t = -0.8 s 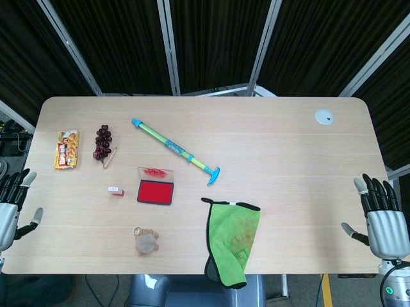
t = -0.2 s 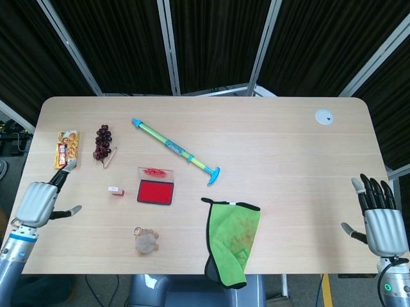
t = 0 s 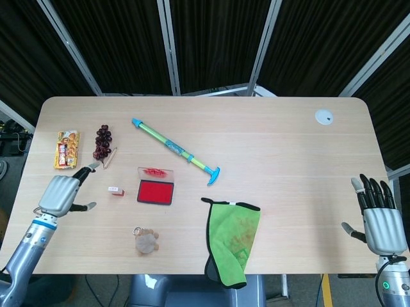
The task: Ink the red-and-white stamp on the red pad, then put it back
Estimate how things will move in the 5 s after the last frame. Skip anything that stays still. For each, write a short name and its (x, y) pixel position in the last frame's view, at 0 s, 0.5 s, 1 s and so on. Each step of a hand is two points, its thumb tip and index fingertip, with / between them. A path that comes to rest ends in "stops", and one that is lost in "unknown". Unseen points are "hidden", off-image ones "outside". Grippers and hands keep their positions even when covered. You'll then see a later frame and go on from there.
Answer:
red-and-white stamp: (116, 191) (116, 191) (116, 191) (116, 191) (117, 191) (118, 190) (123, 190) (137, 192) (146, 190) stops
left robot hand: (95, 204)/(99, 163) (106, 198)/(107, 184) (110, 193)/(111, 182) (113, 193)/(115, 183) (116, 193)/(118, 184) (118, 194)/(118, 186) (123, 193)/(123, 185) (136, 195)/(137, 186) (146, 193)/(147, 184) stops
right robot hand: (343, 224)/(353, 180) (345, 224)/(356, 180) (347, 223)/(357, 179) (348, 223)/(359, 179) (348, 223)/(360, 178) (349, 223)/(360, 178) (350, 223)/(361, 178) (351, 222)/(363, 178) stops

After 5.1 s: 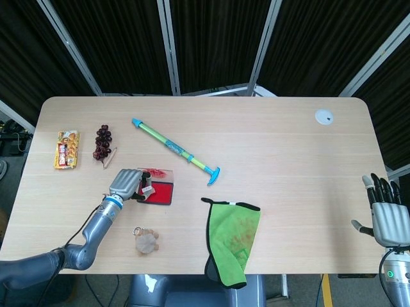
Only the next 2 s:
red-and-white stamp: (148, 191) (130, 187) (119, 187) stops
left robot hand: (148, 194)/(149, 184) (130, 190)/(130, 181) (119, 189)/(118, 181) (118, 191)/(119, 180) (112, 191)/(115, 168)

